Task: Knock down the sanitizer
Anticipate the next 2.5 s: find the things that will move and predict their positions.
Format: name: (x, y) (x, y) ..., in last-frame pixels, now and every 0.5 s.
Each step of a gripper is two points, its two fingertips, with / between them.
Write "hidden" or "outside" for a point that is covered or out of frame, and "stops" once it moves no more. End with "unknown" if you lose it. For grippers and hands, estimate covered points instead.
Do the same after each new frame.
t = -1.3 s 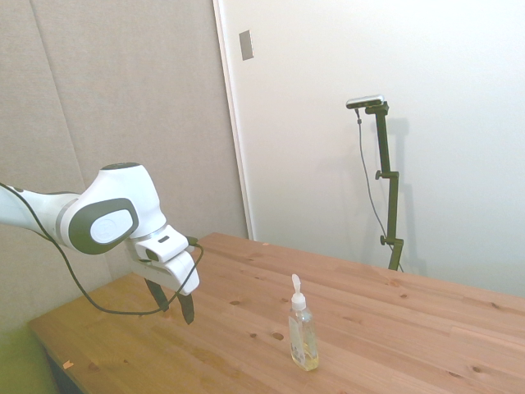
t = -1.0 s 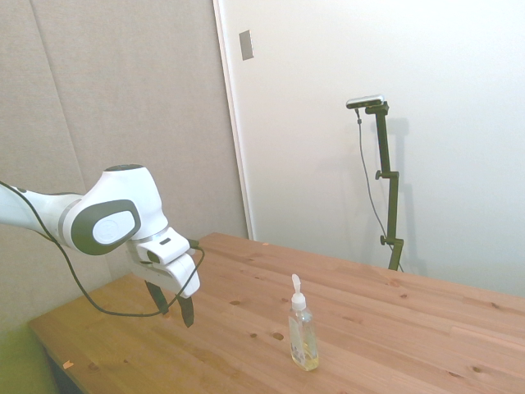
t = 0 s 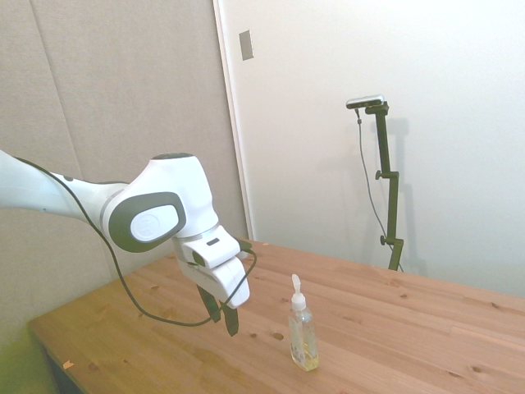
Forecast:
clear sanitizer pump bottle: (303, 331) (303, 331) (303, 331) (331, 331) (343, 332) (343, 332)
robot gripper: (232, 336)/(217, 322) (256, 342)/(250, 337) (286, 343)/(285, 341) (317, 323)/(315, 321) (334, 312)/(333, 310) (329, 312)/(323, 306)

